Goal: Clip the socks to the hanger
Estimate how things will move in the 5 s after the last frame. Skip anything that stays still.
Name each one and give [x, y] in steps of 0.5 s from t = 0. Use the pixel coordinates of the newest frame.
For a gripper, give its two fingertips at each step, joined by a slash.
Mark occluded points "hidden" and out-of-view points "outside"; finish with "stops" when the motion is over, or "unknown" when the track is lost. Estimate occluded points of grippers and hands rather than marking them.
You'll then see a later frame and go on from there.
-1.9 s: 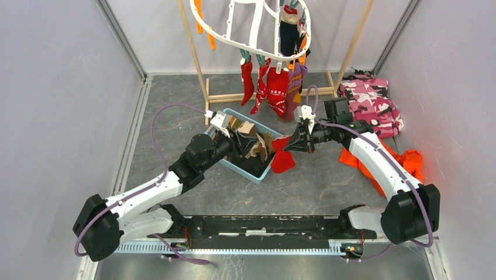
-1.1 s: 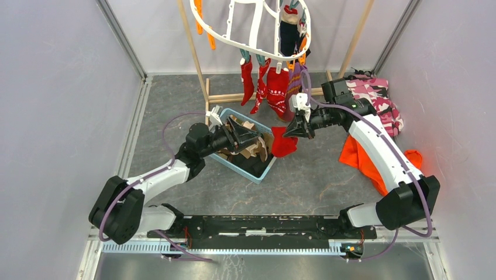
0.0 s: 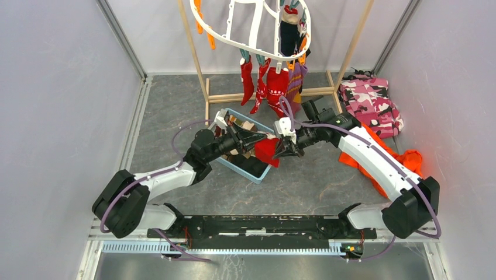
red Santa sock: [267, 152] [264, 141] [268, 148] [268, 151] [269, 154] [276, 160] [278, 163] [278, 163] [279, 163] [278, 163] [274, 160]
robot's left gripper: [266, 135]/[266, 135] [266, 135]/[266, 135] [272, 144]/[272, 144] [273, 145]/[273, 145] [270, 148]/[270, 148] [256, 140]/[267, 157] [269, 137]/[277, 141] [270, 142]/[277, 138] [278, 143]/[280, 141] [280, 142]/[280, 142] [276, 140]/[276, 140]
robot's right gripper: [272, 157]/[272, 157] [282, 159]/[281, 145] [278, 154]/[275, 139] [277, 148]/[274, 137] [276, 141]/[276, 141] [281, 138]/[281, 138] [281, 146]/[281, 146] [281, 146]/[281, 146] [282, 146]/[282, 146] [281, 147]/[281, 147] [282, 152]/[279, 143]

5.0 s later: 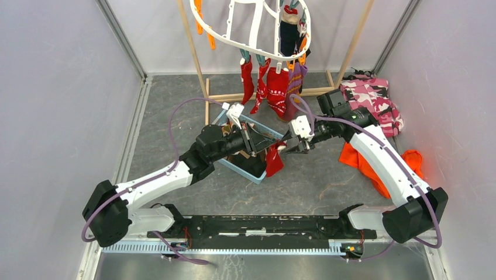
red Santa sock: [274, 159] [274, 155] [275, 158] [277, 160] [281, 154] [284, 152] [286, 151] [287, 150] [288, 149] stops
robot's left gripper: [276, 140]/[276, 140] [267, 138]/[267, 138] [273, 137]/[273, 137] [272, 137]/[272, 137] [240, 121]/[254, 135] [226, 109]/[240, 116] [215, 89]/[226, 92] [220, 86]/[228, 88] [232, 91]/[245, 97] [241, 88]/[251, 91] [249, 85]/[249, 85]
robot's right gripper: [282, 153]/[278, 142] [286, 151]/[282, 131] [279, 156]/[275, 139] [275, 151]/[275, 151] [279, 146]/[279, 146] [281, 145]/[281, 145] [284, 143]/[284, 143] [286, 141]/[286, 141] [286, 140]/[286, 140] stops

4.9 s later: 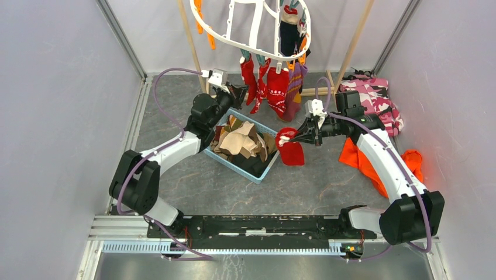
red Santa sock: [290, 147] [292, 146] [298, 142] [309, 137] [310, 137] [310, 137] [309, 138] [302, 137] [296, 134] [284, 131] [263, 140]
orange clip: [198, 11] [204, 30] [237, 54] [243, 57] [245, 58] [238, 56] [231, 54] stops
long red sock: [249, 82] [264, 83] [283, 84] [290, 82] [291, 82] [278, 85] [268, 88] stops
robot's left gripper: [248, 85]/[248, 85] [266, 92]/[266, 92] [290, 95]/[290, 95] [304, 90]/[304, 90] [301, 91]/[304, 93] [282, 99]/[290, 104] [251, 113]/[268, 126] [213, 85]/[229, 89] [203, 65]/[213, 65] [207, 69]/[216, 74] [223, 99]/[227, 116]
robot's right gripper: [289, 139]/[289, 139] [291, 138]/[291, 138] [299, 132]/[299, 132] [311, 127]/[311, 127] [312, 127]/[312, 127] [312, 127]/[312, 127] [310, 128]/[310, 128] [301, 126]/[301, 126] [293, 123]/[293, 123] [286, 119]/[286, 119] [255, 136]/[255, 136]

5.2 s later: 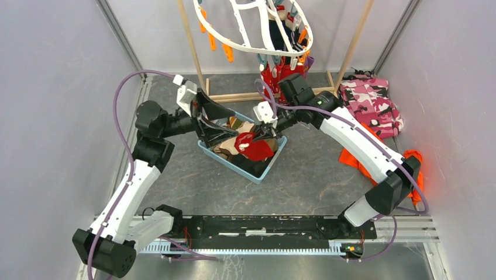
red Santa sock: [253, 147] [253, 151] [253, 153] [253, 147] [252, 138] [245, 132] [240, 125] [240, 124] [238, 125] [237, 130] [244, 123]
robot's left gripper: [234, 113]/[238, 130] [242, 126]/[246, 139] [248, 137]/[248, 137] [248, 130]/[248, 130] [241, 118]/[241, 118] [236, 110]/[236, 110] [235, 109]/[235, 109] [236, 109]/[236, 109] [237, 109]/[237, 109] [236, 109]/[238, 108] [211, 91]/[227, 92]
robot's right gripper: [248, 141]/[248, 141] [246, 146]/[246, 146] [247, 145]/[247, 145] [252, 147]/[247, 132] [267, 141]/[264, 119] [244, 153]/[248, 135] [236, 139]/[243, 128] [234, 134]/[241, 124] [235, 130]/[238, 126] [236, 125]/[236, 125] [243, 119]/[243, 119]

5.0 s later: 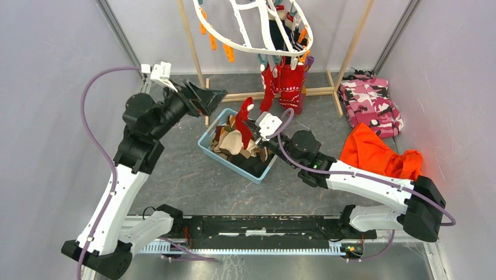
red Santa sock: [244, 122] [241, 115] [238, 108] [235, 102] [234, 99] [233, 98] [233, 97] [233, 95] [235, 90] [240, 87] [242, 85]
robot's left gripper: [209, 89]/[225, 89] [210, 67]/[219, 67] [214, 59]/[222, 60] [221, 55]/[230, 56] [225, 49]/[234, 50] [227, 48]/[236, 49] [228, 47]/[235, 49] [230, 48]/[233, 48] [233, 49]/[237, 49] stops
robot's right gripper: [243, 119]/[243, 119] [242, 109]/[242, 109] [237, 103]/[237, 103] [236, 98]/[236, 98] [235, 96]/[235, 96] [235, 94]/[235, 94] [235, 94]/[235, 94] [235, 93]/[235, 93] [236, 87]/[236, 87] [240, 81]/[240, 81] [242, 81]/[242, 81]

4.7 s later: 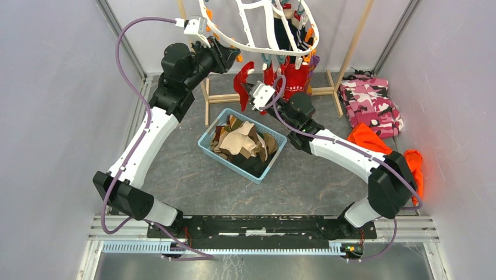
robot's left gripper: [234, 49]/[238, 50] [235, 50]/[238, 50] [235, 49]/[239, 50] [234, 50]/[238, 51] [233, 51]/[237, 52] [233, 52]/[237, 53] [234, 54]/[237, 54] [233, 54]/[237, 55] [233, 57]/[237, 58] [229, 56]/[238, 57] [224, 56]/[241, 60]
robot's right gripper: [242, 81]/[242, 81] [241, 82]/[241, 82] [243, 82]/[243, 82] [239, 83]/[239, 83] [235, 80]/[235, 80] [234, 76]/[234, 76] [234, 75]/[234, 75] [233, 74]/[233, 74] [232, 73]/[232, 73] stops

